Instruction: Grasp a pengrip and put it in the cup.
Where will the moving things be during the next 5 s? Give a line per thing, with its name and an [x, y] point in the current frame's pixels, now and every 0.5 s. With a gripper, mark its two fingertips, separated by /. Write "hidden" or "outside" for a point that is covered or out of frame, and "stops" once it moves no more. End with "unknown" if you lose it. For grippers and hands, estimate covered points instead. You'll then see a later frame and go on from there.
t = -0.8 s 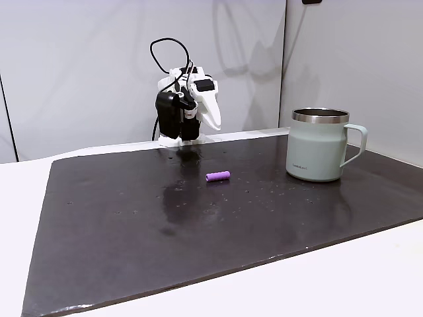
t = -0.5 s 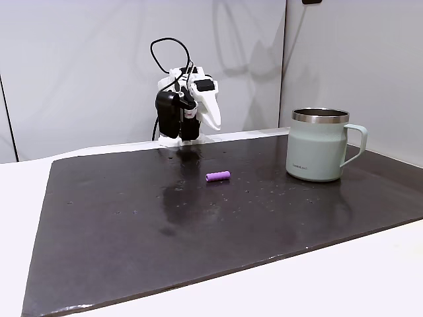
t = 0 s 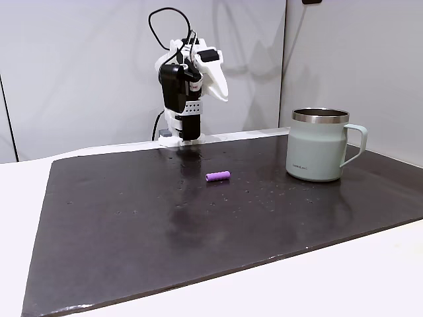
purple pen grip: [217, 176] [217, 176] [217, 176] [217, 176] [217, 176] [217, 174] [214, 147] [206, 96] [233, 69] [288, 81] hidden
white robot gripper: [226, 96]/[225, 101] [223, 110]/[220, 112] [219, 123]/[215, 123] [219, 145]/[214, 141] [219, 171]/[214, 164] [216, 176]/[213, 170] [211, 150]/[210, 146] [204, 97]/[202, 94] [231, 69]/[228, 67] [288, 81]/[282, 81] [318, 73]/[298, 85]

